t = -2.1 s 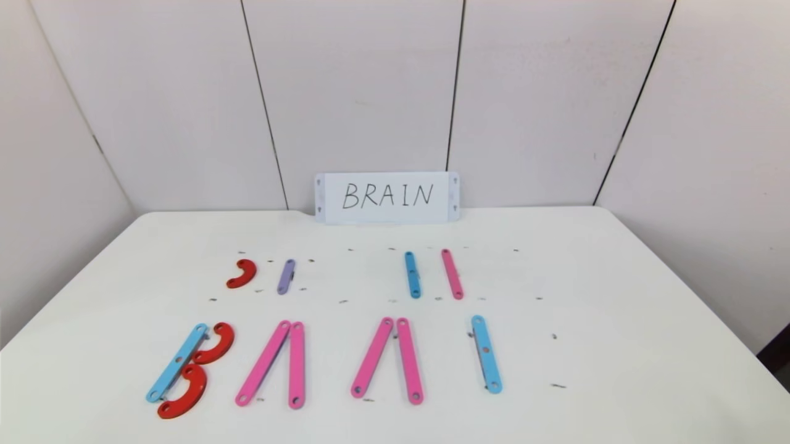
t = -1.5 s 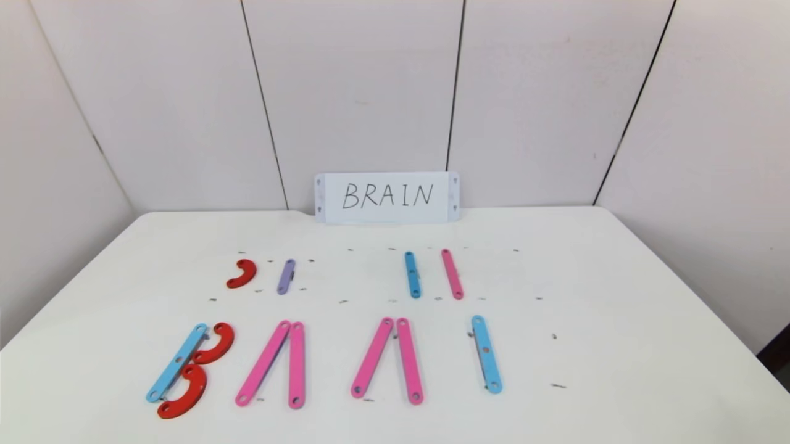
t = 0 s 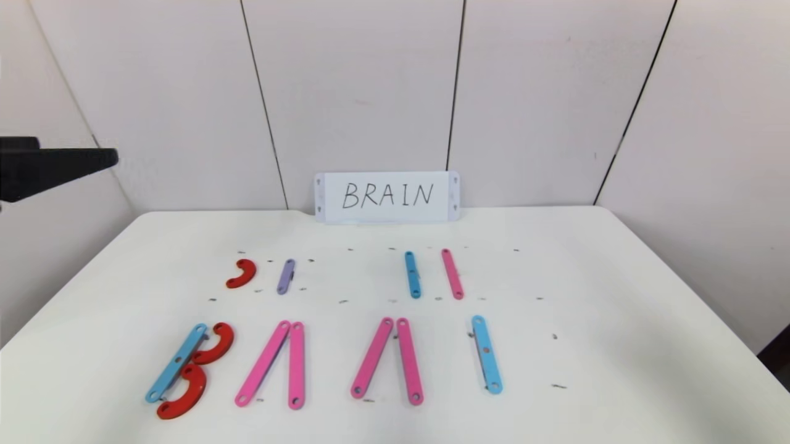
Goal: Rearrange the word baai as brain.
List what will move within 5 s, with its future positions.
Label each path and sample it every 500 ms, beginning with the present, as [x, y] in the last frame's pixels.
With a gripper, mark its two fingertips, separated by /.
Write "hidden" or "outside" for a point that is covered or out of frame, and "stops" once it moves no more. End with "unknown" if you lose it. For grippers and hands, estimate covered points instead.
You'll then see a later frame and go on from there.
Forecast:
robot's left gripper: [40, 152]/[112, 158] [154, 175]/[212, 181] [181, 201]/[235, 208] [192, 234]/[246, 243] [208, 281]/[261, 296] [223, 317]/[275, 336] [234, 341]/[284, 364] [234, 350]/[283, 374] [231, 354]/[281, 379] [232, 358]/[282, 382] [238, 361]/[277, 380]
robot's right gripper: outside [648, 75]/[712, 76] [593, 111]/[647, 110] [579, 125]/[631, 124] [572, 136]/[623, 135] [569, 139]/[619, 136] [567, 140]/[617, 138] [565, 142]/[615, 140] stops

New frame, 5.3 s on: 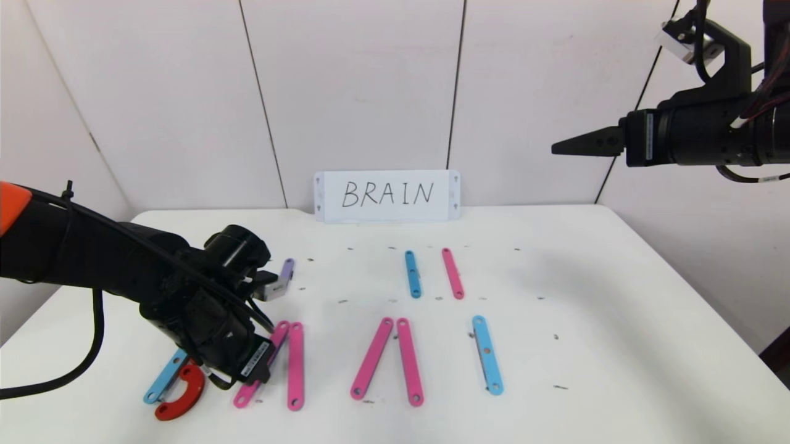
long pink bar: [262, 364] [261, 364] [259, 355] [263, 308] [277, 252] [306, 248] [325, 268] [329, 274] stops
robot's left gripper: [248, 366]/[266, 376] [254, 369]/[261, 373] [254, 362]/[261, 366] [256, 314]/[264, 318] [263, 243]/[272, 244] [305, 250]/[313, 250] [323, 272]/[330, 272] [325, 278]/[333, 278] [314, 279]/[347, 278] [296, 260]/[348, 258] [261, 226]/[323, 224]

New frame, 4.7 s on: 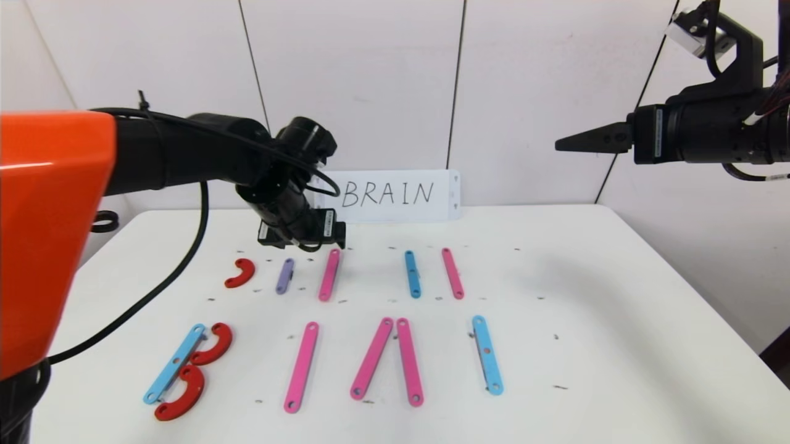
long pink bar: [301, 366] [301, 366] [301, 366] [301, 366] [299, 366] [295, 365] [292, 364] [292, 347] [300, 283] [326, 227] [344, 230]
robot's left gripper: [286, 245]/[341, 245] [250, 228]/[316, 227] [229, 301]/[302, 309] [251, 336]/[317, 341] [260, 356]/[323, 361] [266, 360]/[320, 365] [288, 362]/[298, 363] [288, 350]/[297, 351] [292, 273]/[302, 274] [323, 219]/[332, 219] [346, 225]/[354, 226]

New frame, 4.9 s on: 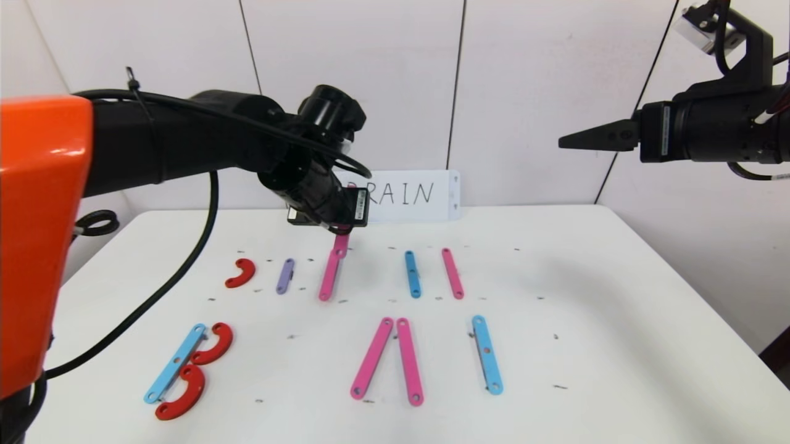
long pink bar: [343, 227] [353, 247] [363, 266] [367, 271] stops
robot's left gripper: [343, 223]/[351, 223] [358, 250]/[365, 250] [361, 261]/[368, 261] [365, 266]/[372, 266] [366, 269]/[373, 269] [367, 270]/[374, 270] [366, 271]/[380, 270] [351, 270]/[395, 268] [350, 259]/[401, 257] [342, 224]/[399, 223] [316, 208]/[378, 204]

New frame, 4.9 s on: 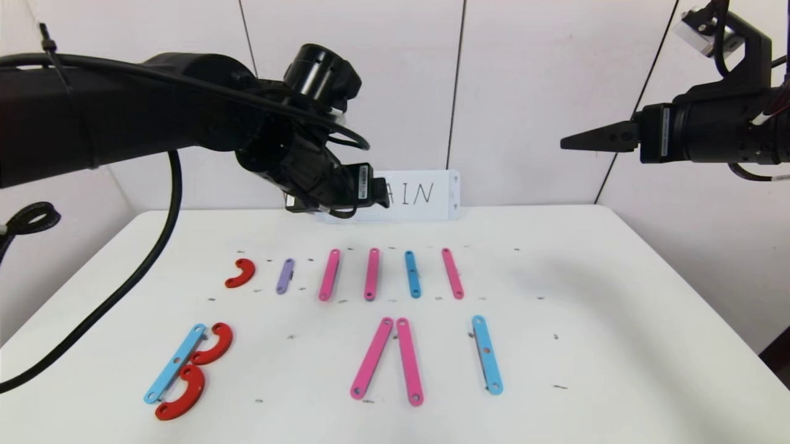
long pink bar: [330, 275] [330, 275] [330, 275] [330, 275] [330, 275] [330, 275] [329, 275] [328, 274] [325, 264] [318, 242] [303, 236]
robot's left gripper: [325, 208]/[386, 204] [297, 221]/[358, 218] [298, 246]/[354, 245] [295, 265]/[346, 264] [301, 268]/[350, 269] [305, 273]/[352, 273] [315, 273]/[342, 273] [325, 273]/[332, 273] [324, 270]/[331, 270] [318, 234]/[325, 234] [302, 228]/[311, 228]

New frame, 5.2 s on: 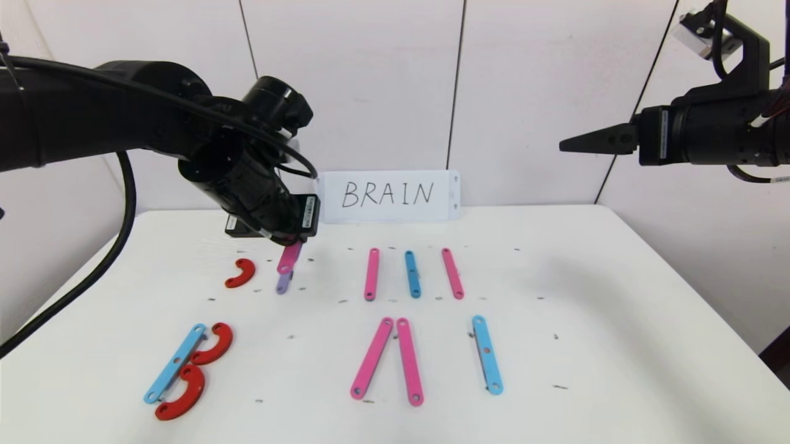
long pink bar: [295, 241] [275, 288] [270, 317] [266, 344] [262, 366] [259, 372] stops
robot's left gripper: [294, 237]/[303, 237] [274, 283]/[283, 284] [270, 328]/[279, 328] [267, 350]/[276, 350] [260, 363]/[269, 363] [257, 369]/[266, 370] [258, 369]/[267, 370] [251, 369]/[273, 370] [233, 367]/[293, 371] [234, 353]/[297, 356] [227, 301]/[294, 302]

